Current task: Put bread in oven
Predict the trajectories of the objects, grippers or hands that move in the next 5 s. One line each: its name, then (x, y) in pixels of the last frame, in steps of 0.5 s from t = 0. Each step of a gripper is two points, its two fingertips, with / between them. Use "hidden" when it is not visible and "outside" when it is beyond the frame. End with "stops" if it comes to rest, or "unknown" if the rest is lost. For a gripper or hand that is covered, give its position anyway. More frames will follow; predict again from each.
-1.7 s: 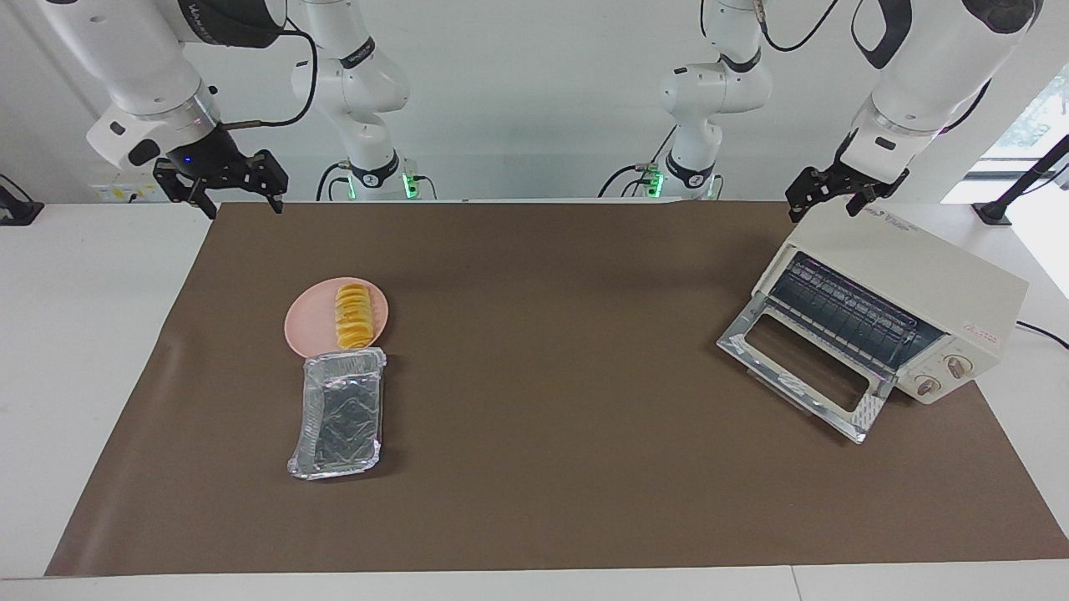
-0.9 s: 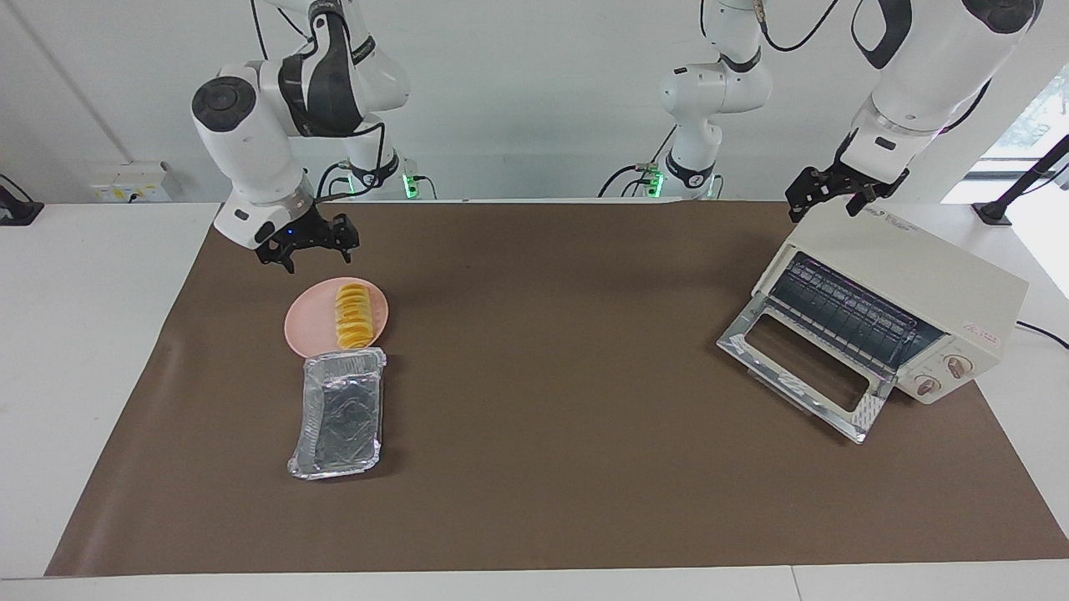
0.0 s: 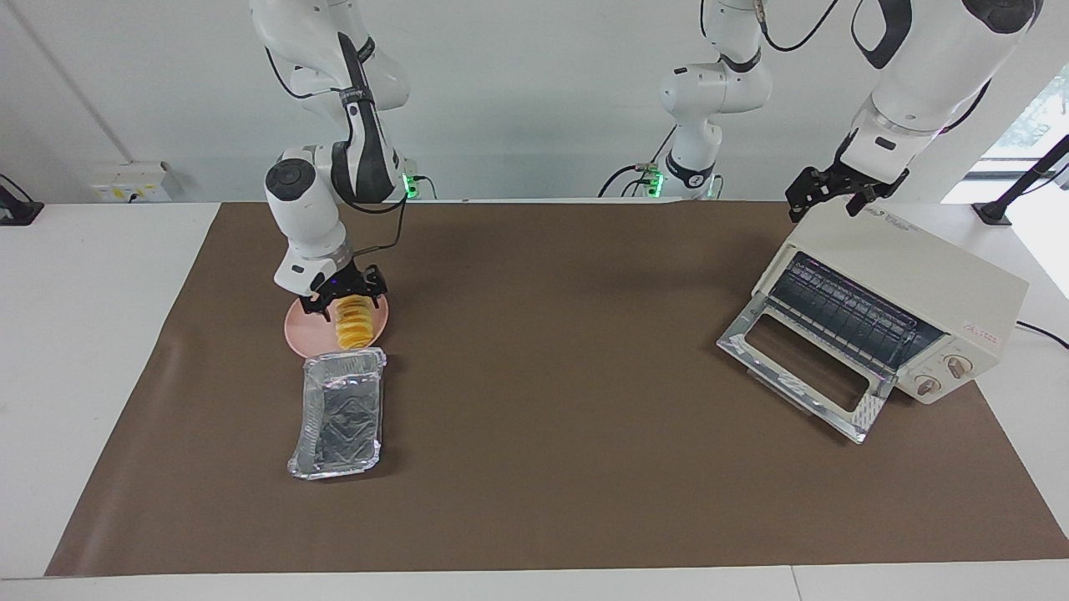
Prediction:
yellow ridged bread: (354, 316) (354, 319) (356, 322) (343, 339) (330, 355) (322, 374) (339, 407) (354, 424) stops
robot's right gripper: (330, 319)/(374, 306) (341, 320)/(366, 313) (351, 319)/(356, 317) (342, 305)/(345, 304) (312, 303)/(316, 302) (316, 366)/(321, 365) (326, 410)/(330, 408) (348, 413)/(353, 412) (309, 411)/(351, 401) (269, 418)/(325, 406) (282, 425)/(319, 417)

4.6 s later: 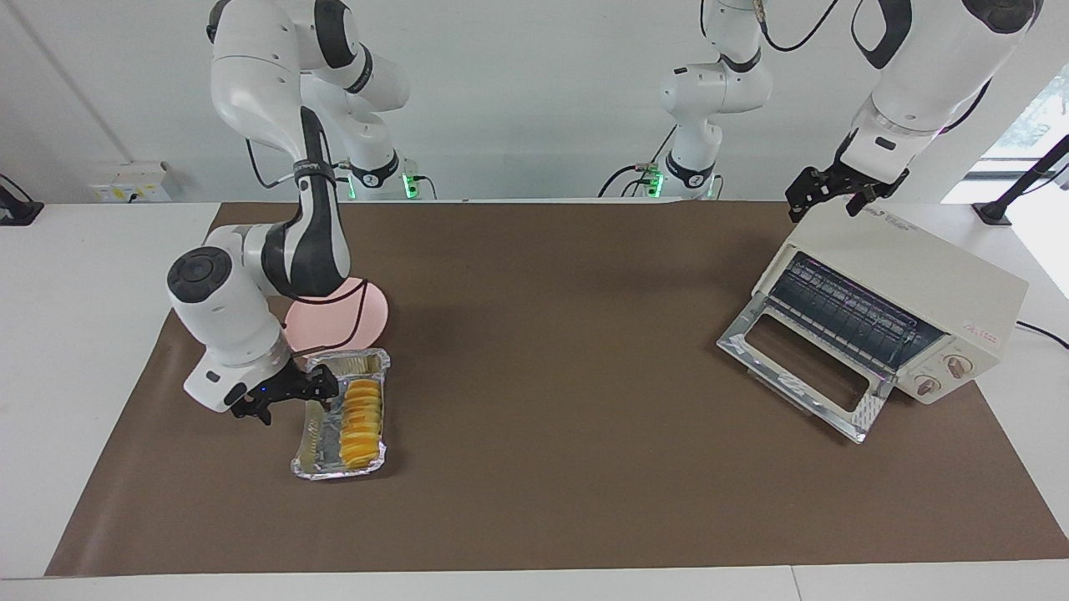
yellow ridged bread: (361, 422) (361, 422) (356, 422) (360, 405) (445, 348) (549, 334) (580, 357) (579, 365) stops
aluminium foil tray: (342, 414) (342, 414) (337, 414) (348, 396) (438, 338) (544, 324) (575, 348) (573, 355) stops
robot's left gripper: (798, 218)/(851, 212) (798, 218)/(851, 212) (798, 218)/(851, 212) (798, 218)/(851, 212) (798, 218)/(851, 212) (798, 218)/(851, 212) (798, 218)/(851, 212) (796, 218)/(849, 211) (751, 236)/(804, 232) (616, 320)/(664, 312) (521, 341)/(566, 334)
robot's right gripper: (269, 420)/(324, 408) (285, 425)/(316, 419) (305, 425)/(306, 425) (302, 408)/(303, 408) (382, 347)/(383, 347) (510, 320)/(511, 320) (538, 355)/(539, 355) (534, 363)/(540, 362) (482, 345)/(530, 342) (321, 322)/(378, 312) (244, 258)/(305, 245)

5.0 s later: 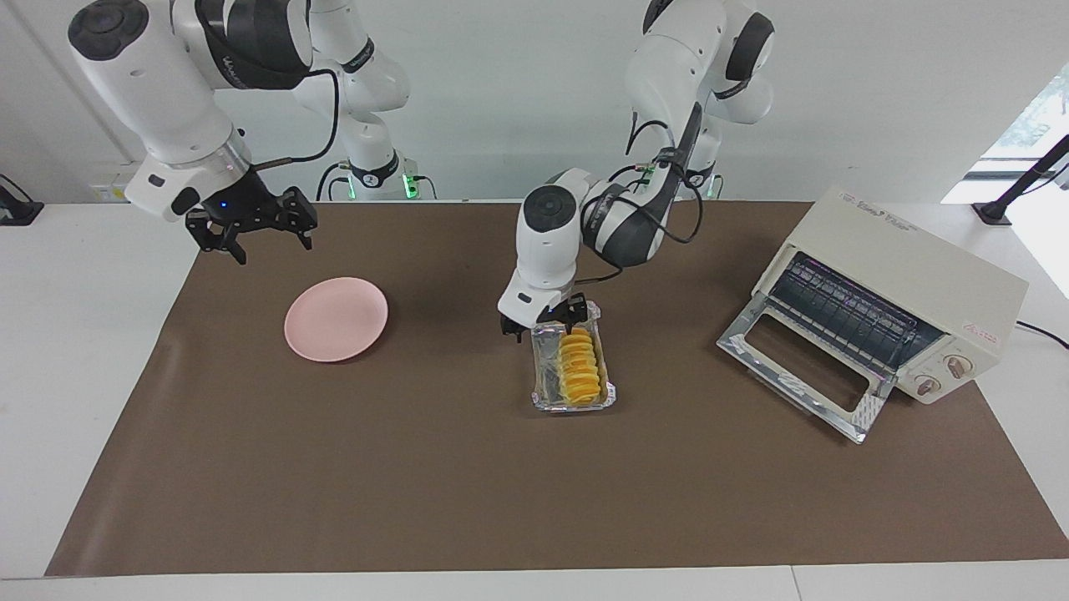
yellow ridged bread: (578, 366) (578, 366) (617, 363) (736, 346) (833, 325) (846, 311) stops
aluminium foil tray: (571, 356) (571, 356) (611, 355) (727, 337) (831, 325) (845, 315) stops
robot's left gripper: (526, 339)/(572, 331) (518, 353)/(549, 346) (556, 356)/(557, 356) (684, 345)/(685, 344) (815, 344)/(815, 343) (821, 322)/(822, 321) (814, 322)/(815, 322) (821, 326)/(823, 323) (834, 339)/(859, 313) (839, 237)/(889, 221) (820, 193)/(871, 185)
robot's right gripper: (247, 263)/(307, 250) (213, 219)/(274, 210) stops

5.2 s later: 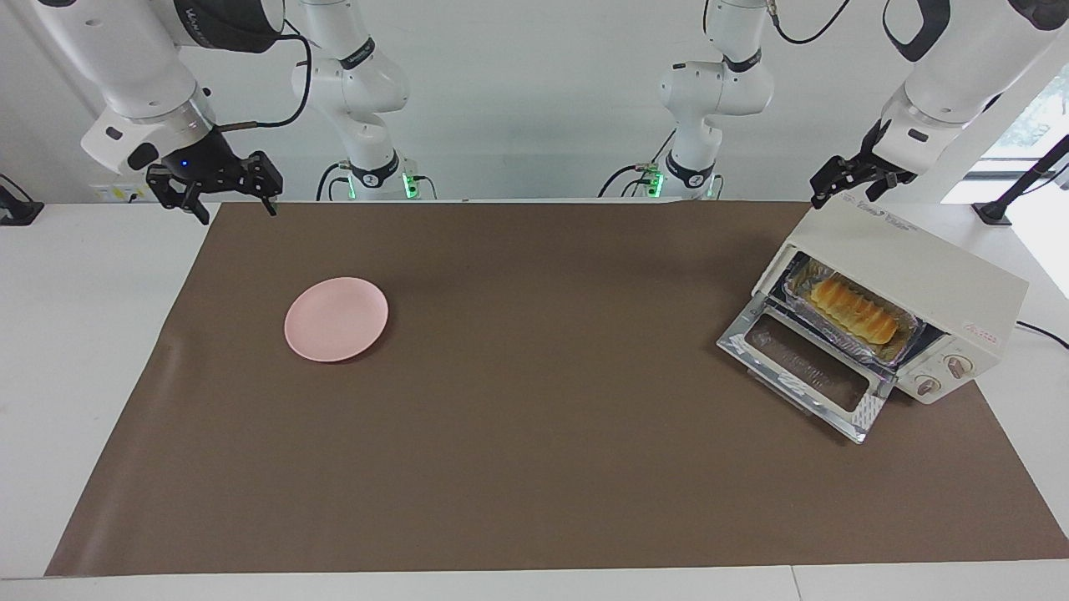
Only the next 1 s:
robot's left gripper: (820, 204)/(871, 196) (812, 223)/(863, 216) (815, 219)/(868, 216)

